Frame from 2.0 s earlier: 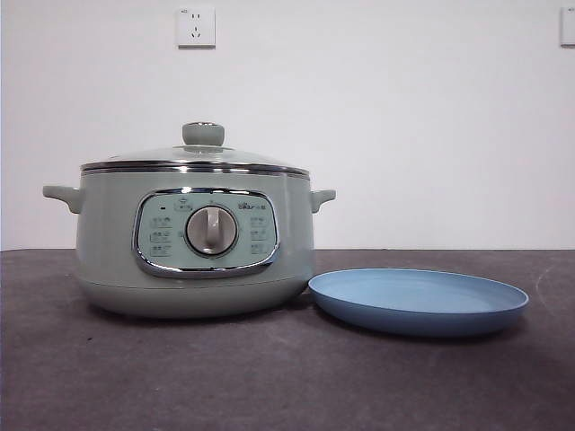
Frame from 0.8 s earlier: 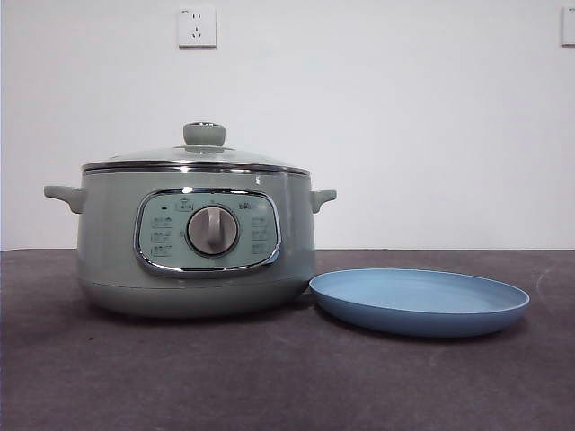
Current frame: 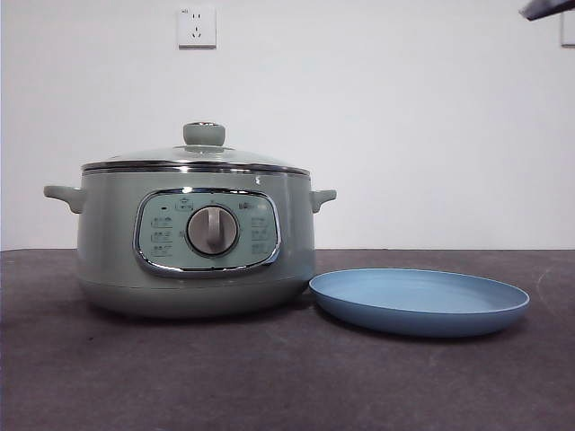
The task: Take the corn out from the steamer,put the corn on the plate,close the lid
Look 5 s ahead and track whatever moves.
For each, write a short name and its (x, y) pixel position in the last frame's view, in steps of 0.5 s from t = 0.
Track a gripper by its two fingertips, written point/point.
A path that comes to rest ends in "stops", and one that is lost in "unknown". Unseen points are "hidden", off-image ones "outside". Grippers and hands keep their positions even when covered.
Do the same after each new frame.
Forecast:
glass lid with green knob: (196, 156) (196, 156) (196, 156) (196, 156) (196, 156) (196, 156) (194, 141) (186, 74) hidden hidden hidden
left gripper: outside (61, 14)/(105, 1) (153, 75)/(204, 54) (185, 137)/(238, 123) (192, 149)/(246, 141) (196, 146)/(233, 143) (193, 129)/(230, 127) (184, 51)/(224, 50) outside outside outside
right gripper: (476, 0)/(522, 15) (476, 0)/(522, 16) (476, 0)/(522, 16) (477, 0)/(523, 17) (477, 0)/(523, 17) (477, 0)/(523, 17) (478, 0)/(524, 19) (479, 0)/(525, 26) (418, 0)/(472, 41) (311, 30)/(376, 88) (193, 89)/(267, 123)

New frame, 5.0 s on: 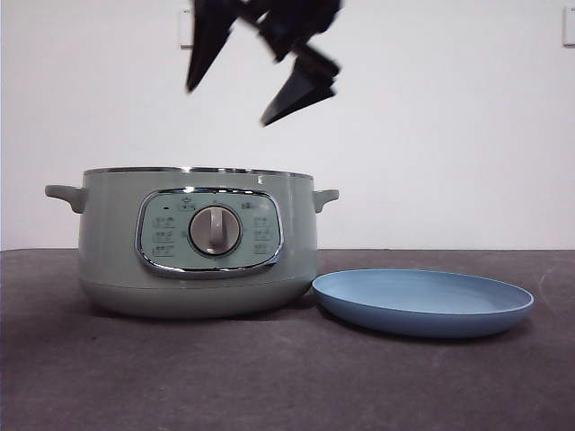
glass lid with green knob: hidden hidden hidden hidden hidden hidden hidden hidden (104, 17) (151, 86) (190, 138)
yellow corn cob: hidden hidden hidden hidden (279, 57) (381, 125) (418, 270) (435, 288) stops
left gripper: outside outside outside outside outside outside outside outside outside (170, 92)/(209, 88) (188, 123)/(227, 119)
right gripper: (189, 92)/(262, 124) (184, 212)/(268, 218) (185, 227)/(259, 231) (205, 206)/(242, 203) (252, 67)/(293, 53) (351, 136)/(390, 122) (385, 272)/(423, 266) (398, 284)/(444, 282) (382, 261)/(464, 274) outside outside

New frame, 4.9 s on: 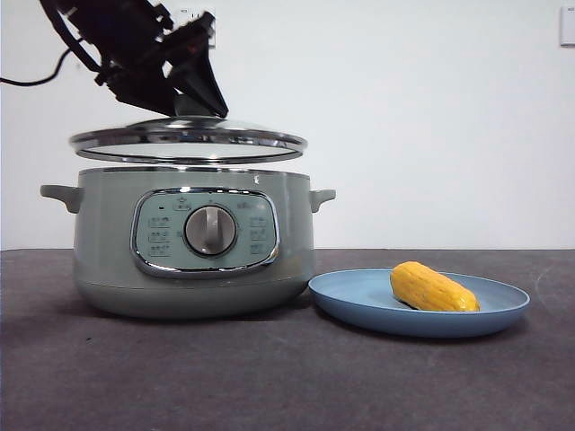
glass lid with green knob: (189, 136) (197, 149) (197, 156) stops
left gripper: (186, 119)/(226, 116) (196, 136)/(234, 133) (197, 147)/(234, 145) (188, 131)/(231, 127) (166, 78)/(224, 64) outside outside outside outside outside outside

